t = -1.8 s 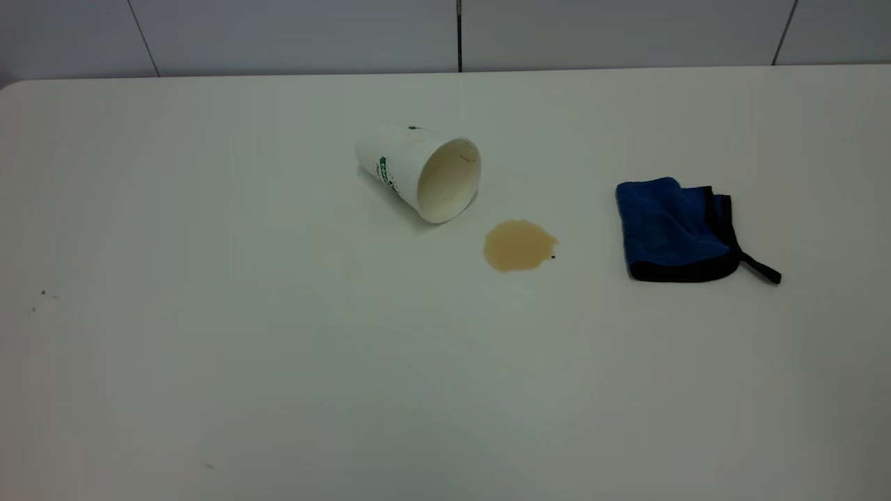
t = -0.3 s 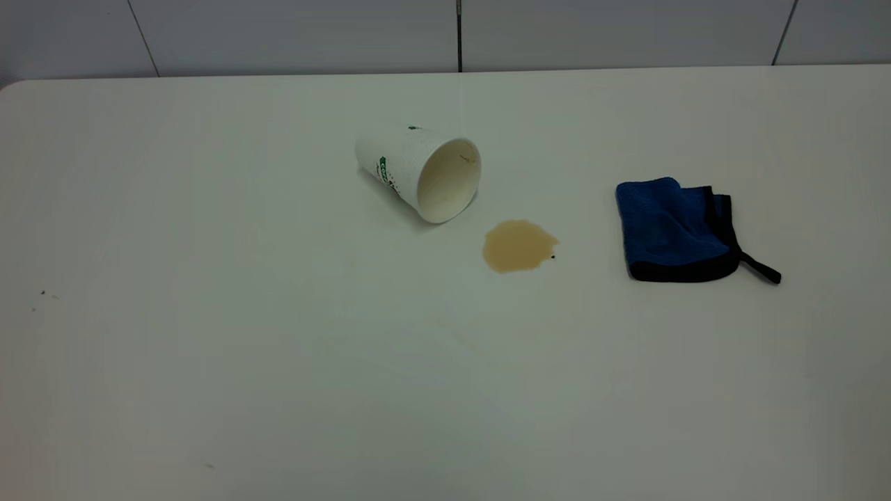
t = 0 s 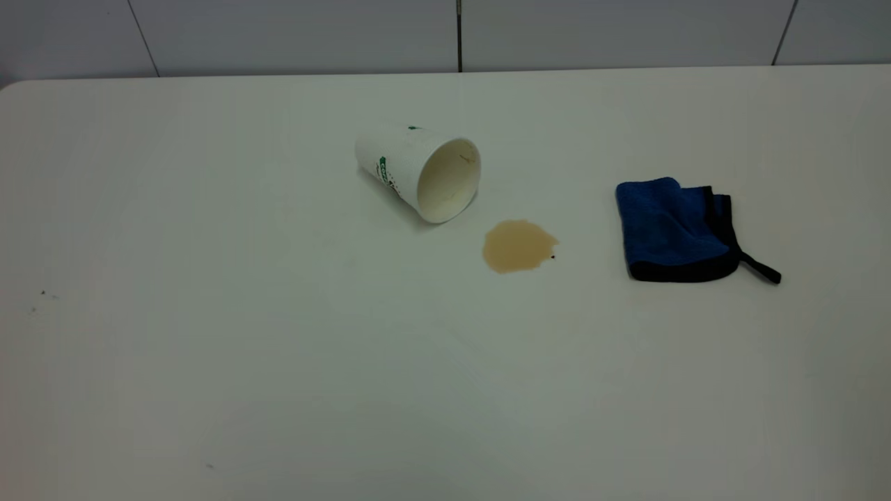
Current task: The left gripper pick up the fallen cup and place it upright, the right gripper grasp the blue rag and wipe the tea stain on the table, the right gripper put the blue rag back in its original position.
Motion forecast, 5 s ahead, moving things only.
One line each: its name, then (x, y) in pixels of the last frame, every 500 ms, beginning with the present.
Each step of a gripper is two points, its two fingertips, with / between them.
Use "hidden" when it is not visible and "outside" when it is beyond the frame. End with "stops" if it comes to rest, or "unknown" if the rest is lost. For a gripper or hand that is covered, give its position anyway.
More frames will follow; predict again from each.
white paper cup: (419, 173) (419, 173) (419, 173) (419, 173) (419, 173) (419, 173) (414, 170) (404, 156) (380, 131) (361, 141) (362, 160)
robot's left gripper: outside outside outside/(3, 12) (333, 86)/(387, 109) (433, 105)/(472, 145) (422, 112)/(458, 153) (413, 125)/(445, 167) (403, 120)/(410, 129) (359, 64)/(360, 64) (336, 116)/(336, 116) (339, 143)/(339, 144)

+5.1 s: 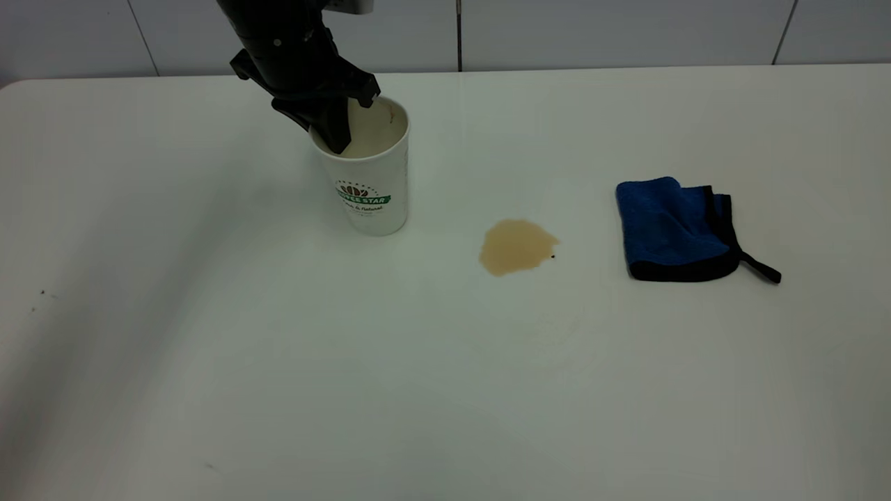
robot's left gripper: (341, 143)/(341, 143) (335, 142)/(354, 147) (312, 51)/(353, 59) outside outside outside outside outside stops

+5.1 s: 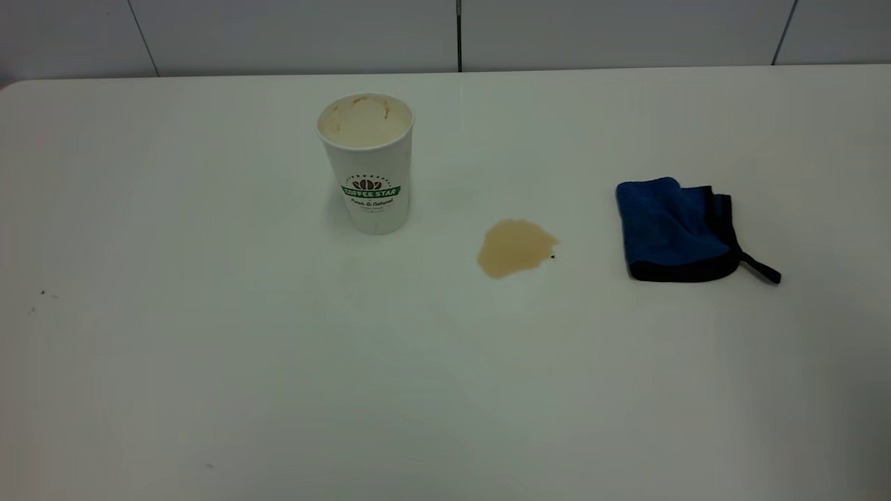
blue rag with black trim: (679, 231) (679, 231) (679, 231) (661, 233) (618, 259) (571, 302) (552, 270) (575, 254) (643, 262) (695, 244) (748, 227)
robot's right gripper: outside (722, 213)/(779, 194) (641, 214)/(682, 192) (656, 230)/(684, 212) (555, 221)/(558, 218) (488, 296)/(491, 293) (551, 237)/(554, 234) (512, 272)/(516, 269) (701, 226)/(706, 224) (716, 198)/(766, 190) outside

